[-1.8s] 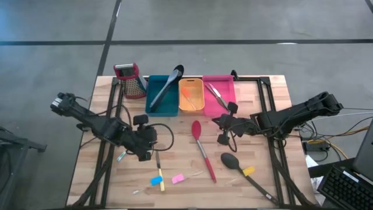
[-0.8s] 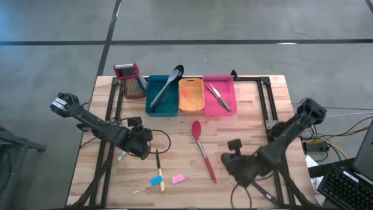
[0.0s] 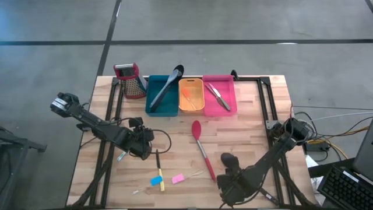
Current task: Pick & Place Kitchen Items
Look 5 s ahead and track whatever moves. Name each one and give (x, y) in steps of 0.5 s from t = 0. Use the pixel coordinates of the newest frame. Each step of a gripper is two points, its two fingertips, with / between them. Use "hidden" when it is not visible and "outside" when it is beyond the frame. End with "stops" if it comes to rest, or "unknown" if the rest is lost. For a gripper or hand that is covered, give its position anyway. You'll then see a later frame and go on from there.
yellow silicone brush with clear handle: hidden (241, 175) (241, 176) (241, 176) (237, 169) (233, 161) (226, 151) (208, 127) (195, 103) (192, 94) (189, 92)
black serving spoon: (246, 176) (246, 176) (246, 176) (247, 176) (250, 172) (253, 169) (256, 166) stops
robot's left gripper: (149, 131)/(150, 137) (147, 131)/(148, 137) (146, 131)/(147, 137) (146, 131)/(148, 137) (147, 131)/(148, 137) (147, 131)/(148, 137) (149, 131)/(150, 137) (154, 127)/(156, 133) (160, 126)/(161, 133) (167, 118)/(170, 124) (167, 111)/(169, 116)
robot's right gripper: (228, 179)/(228, 175) (230, 183)/(230, 174) (235, 185)/(234, 177) (236, 184)/(235, 182) (237, 181)/(237, 181) (232, 173)/(232, 173) (218, 150)/(218, 150) (206, 123)/(206, 123) (194, 103)/(194, 103) (190, 95)/(190, 95) (186, 94)/(186, 94)

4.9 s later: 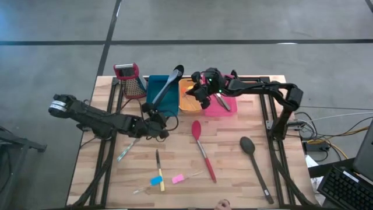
yellow silicone brush with clear handle: (188, 91) (190, 94) (192, 95) (193, 97) stops
robot's left gripper: (166, 111)/(169, 116) (166, 111)/(169, 116) (166, 111)/(169, 116) (167, 114)/(170, 118) (167, 114)/(170, 118) (167, 114)/(169, 119) (167, 115)/(169, 120) (166, 116)/(169, 121) (166, 117)/(168, 122) (164, 117)/(166, 122) (162, 118)/(164, 123)
robot's right gripper: (186, 94)/(186, 94) (188, 95)/(188, 95) (191, 94)/(191, 94) (193, 96)/(193, 96) (194, 100)/(194, 99) (193, 98)/(191, 93) (196, 102)/(195, 95) (210, 119)/(211, 114) (217, 141)/(218, 139) (231, 156)/(233, 152) (250, 158)/(257, 154)

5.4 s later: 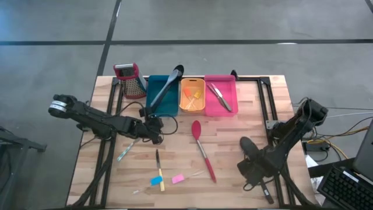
black serving spoon: (256, 166) (254, 166) (252, 166) (242, 156) (238, 146) (227, 144) (212, 144) (208, 144) (205, 143) (202, 142) (200, 140)
robot's left gripper: (161, 119)/(163, 124) (161, 119)/(163, 124) (161, 119)/(163, 124) (164, 119)/(166, 123) (176, 119)/(177, 125) (181, 122)/(182, 128) (185, 134)/(184, 141) (196, 132)/(194, 142) (206, 134)/(204, 145) (206, 137)/(204, 147) (206, 140)/(205, 144)
robot's right gripper: (248, 161)/(255, 157) (248, 157)/(255, 154) (245, 156)/(246, 155) (229, 147)/(230, 146) (228, 135)/(229, 133) (221, 137)/(223, 135) (203, 139)/(203, 137) (203, 142)/(203, 139) (200, 141)/(200, 139) stops

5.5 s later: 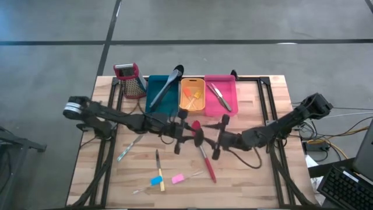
black serving spoon: (198, 139) (181, 101) (169, 72) (173, 77) (172, 80) (171, 83) (169, 84) stops
robot's left gripper: (201, 133)/(200, 136) (178, 92)/(180, 96) (170, 69)/(171, 72) (169, 80)/(170, 82) (167, 84)/(168, 86) (165, 88)/(167, 90) (164, 89)/(166, 90) (161, 87)/(166, 92) (154, 87)/(161, 92) (152, 96)/(158, 104) (149, 120)/(152, 131)
robot's right gripper: (199, 135)/(201, 126) (205, 123)/(211, 113) stops

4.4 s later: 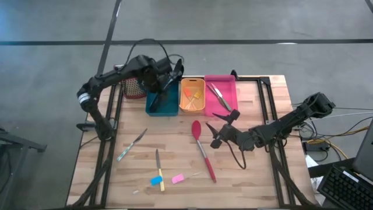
knife with light blue patterned handle: (132, 145) (132, 145) (132, 145) (132, 145) (132, 145) (130, 146) (136, 146) (149, 142) (167, 115) (182, 118) (184, 120)
robot's left gripper: (155, 93)/(161, 100) (151, 114)/(154, 125) (132, 137)/(134, 148) (121, 141)/(124, 152) (121, 147)/(124, 157) (120, 149)/(123, 157) (123, 151)/(123, 152) (138, 144)/(138, 145) (160, 114)/(160, 116) (187, 116)/(187, 118) (188, 120)/(188, 121)
robot's right gripper: (206, 122)/(212, 114) (206, 123)/(212, 113) (206, 122)/(212, 114) (206, 122)/(212, 114) (206, 123)/(213, 114) (207, 123)/(212, 114) (207, 122)/(212, 115) (207, 122)/(212, 115) (208, 121)/(211, 116) (207, 122)/(210, 117) (200, 129)/(202, 122)

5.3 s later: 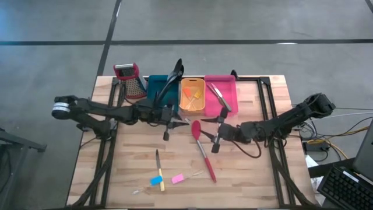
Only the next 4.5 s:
knife with light blue patterned handle: (185, 121) (200, 124) (201, 124) (209, 103) (212, 90) (214, 85) (216, 92) (218, 95) stops
robot's left gripper: (190, 121)/(189, 123) (204, 125)/(203, 127) (203, 124)/(202, 127) (172, 95)/(175, 101) (161, 96)/(165, 102) stops
robot's right gripper: (198, 129)/(200, 120) (198, 130)/(200, 121) (199, 126)/(199, 125) (206, 103)/(206, 103) (216, 88)/(217, 87) (218, 91)/(218, 91) (219, 98)/(220, 98) (223, 101)/(224, 101) (222, 105)/(223, 104) (222, 104)/(226, 102)

